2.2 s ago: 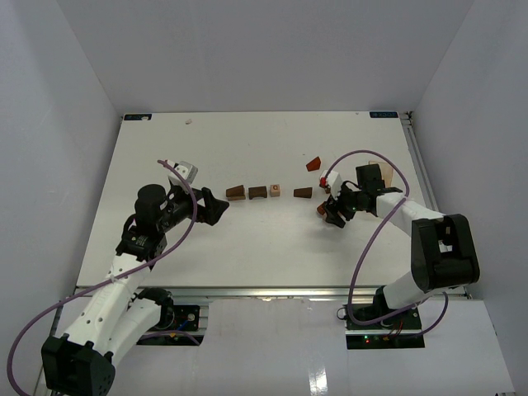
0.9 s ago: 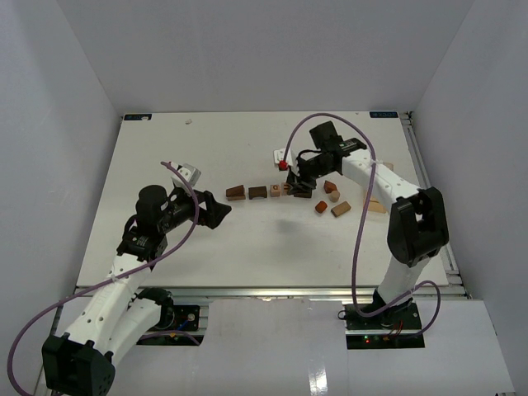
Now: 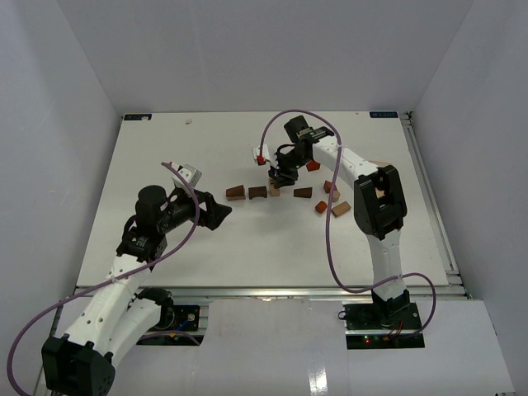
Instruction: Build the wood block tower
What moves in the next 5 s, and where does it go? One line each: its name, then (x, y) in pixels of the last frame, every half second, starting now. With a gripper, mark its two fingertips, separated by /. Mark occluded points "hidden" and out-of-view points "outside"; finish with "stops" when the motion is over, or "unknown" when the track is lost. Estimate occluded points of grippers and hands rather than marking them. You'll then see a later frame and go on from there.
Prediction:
light wooden letter cube: (274, 182) (276, 182) (263, 186) (254, 188) stops
robot's right gripper: (275, 187)/(274, 180) (276, 188)/(275, 180) (263, 185)/(262, 177) (256, 192)/(255, 184) (254, 191)/(253, 183) (254, 192)/(253, 185) (254, 192)/(253, 184) (254, 194)/(252, 182) (270, 173)/(270, 158) (326, 218)/(327, 200) (331, 212)/(339, 192)

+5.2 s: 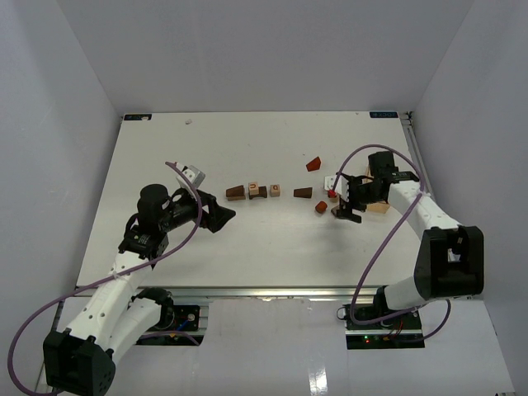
brown rectangular block: (341, 209) (341, 209) (341, 209) (343, 207) (345, 207) (345, 209) (344, 209) (317, 201) (292, 190) (274, 183) (271, 187)
robot's right gripper: (337, 216)/(338, 192) (342, 216)/(335, 197) (342, 220)/(335, 206) (342, 217)/(337, 204) (344, 220)/(337, 204) (349, 217)/(341, 202) (348, 215)/(344, 207) (330, 206)/(328, 197) (282, 188)/(281, 180) (273, 187)/(272, 179) (272, 191)/(271, 183)

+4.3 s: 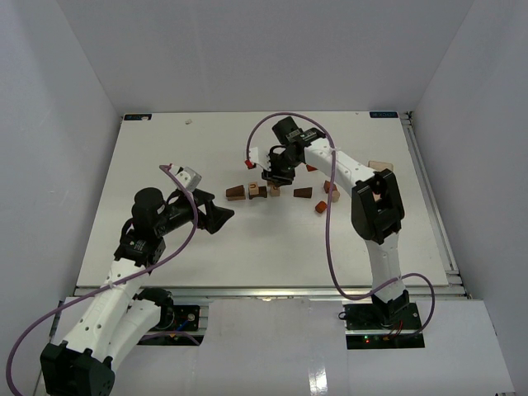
robot's left gripper: (215, 196)/(233, 211) (214, 195)/(233, 210) (214, 195)/(233, 210) (214, 195)/(233, 210) (214, 195)/(233, 210) (214, 195)/(232, 210) (215, 195)/(233, 211) (218, 198)/(235, 213) (220, 200)/(237, 214) stops
robot's right gripper: (276, 186)/(275, 178) (271, 189)/(271, 181) (271, 191)/(270, 183) (268, 192)/(268, 185) (269, 192)/(269, 184) (269, 194)/(269, 182) (283, 178)/(285, 164) (317, 208)/(320, 193) (318, 203)/(327, 190) (319, 210)/(328, 200) (319, 211)/(325, 204)

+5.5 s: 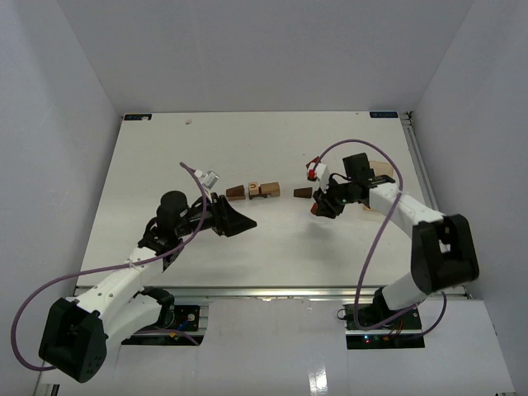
red-brown cylinder block: (316, 209) (314, 215) (314, 221) (314, 214) (307, 226) (300, 238) (297, 249) stops
robot's left gripper: (248, 219)/(256, 223) (290, 222)/(300, 222) (306, 215)/(316, 214) (310, 215)/(316, 215) (313, 219)/(318, 219) (297, 229)/(300, 235) (297, 249)/(294, 256) (298, 252)/(294, 259) (298, 252)/(294, 259) (299, 251)/(295, 258) (302, 238)/(295, 257)
robot's right gripper: (315, 213)/(318, 206) (313, 223)/(314, 213) (312, 227)/(313, 217) (311, 220)/(313, 210) (311, 229)/(315, 207) (319, 253)/(314, 223) (313, 264)/(301, 238) (304, 262)/(294, 244) (300, 260)/(292, 246) stops

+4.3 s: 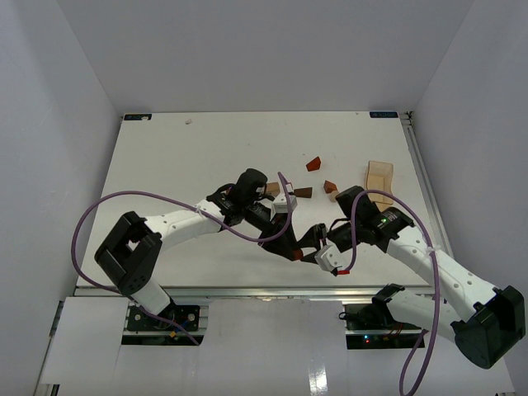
red-brown cylinder block: (297, 254) (298, 253) (299, 251) (290, 219) hidden (266, 183) stops
robot's left gripper: (298, 251)/(295, 258) (299, 250)/(296, 257) (292, 219)/(289, 244) (235, 203)/(252, 226) (214, 204)/(237, 222) (208, 201)/(232, 217) (208, 201)/(232, 218) (207, 201)/(232, 217) (207, 201)/(231, 217) (206, 201)/(231, 217) (214, 204)/(237, 222)
robot's right gripper: (299, 260)/(292, 248) (299, 258)/(293, 249) (302, 255)/(297, 246) (293, 223)/(290, 213) (265, 185)/(265, 176) (265, 186)/(267, 178) (266, 190)/(267, 183) (266, 190)/(267, 182) (266, 189)/(268, 180) (264, 190)/(267, 176) (282, 175)/(286, 158)

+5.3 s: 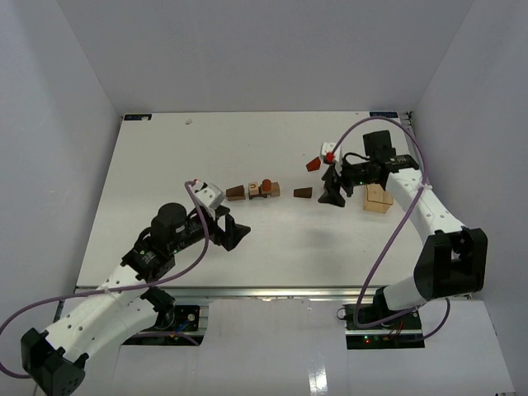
dark brown wedge block: (303, 192) (303, 192) (303, 192) (303, 192) (303, 192) (303, 192) (303, 192) (303, 192) (304, 191) (304, 182) (291, 171)
robot's left gripper: (230, 210)/(250, 227) (243, 215)/(260, 229) (284, 179)/(295, 201) (304, 181)/(303, 206) (309, 184)/(309, 204) (311, 180)/(311, 197) (307, 183)/(308, 197) (307, 184)/(308, 195) (307, 187)/(308, 196) (308, 187)/(308, 195) (293, 156)/(295, 166)
robot's right gripper: (317, 200)/(321, 179) (333, 205)/(338, 185) (330, 208)/(333, 183) (339, 211)/(345, 187) (341, 212)/(348, 189) stops

